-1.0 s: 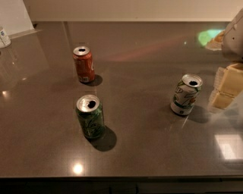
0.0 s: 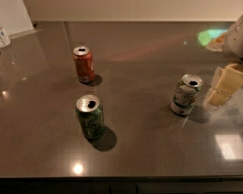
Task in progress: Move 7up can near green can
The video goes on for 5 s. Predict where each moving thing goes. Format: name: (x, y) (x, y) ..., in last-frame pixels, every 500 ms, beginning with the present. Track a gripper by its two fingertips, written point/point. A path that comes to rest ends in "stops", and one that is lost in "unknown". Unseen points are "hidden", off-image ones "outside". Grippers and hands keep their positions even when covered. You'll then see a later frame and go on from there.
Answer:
white 7up can: (186, 95) (186, 95) (186, 95) (186, 95) (185, 95) (180, 94) (168, 95) (151, 97) (134, 99) (126, 104) (124, 107)
robot gripper: (206, 107)/(207, 47) (199, 106)/(202, 52) (194, 108)/(197, 58) (189, 108)/(192, 65) (181, 99)/(183, 75) (176, 97)/(178, 75) (163, 97)/(164, 76) (147, 100)/(146, 78) (130, 102)/(129, 79) (121, 109)/(119, 85) (118, 112)/(115, 88)

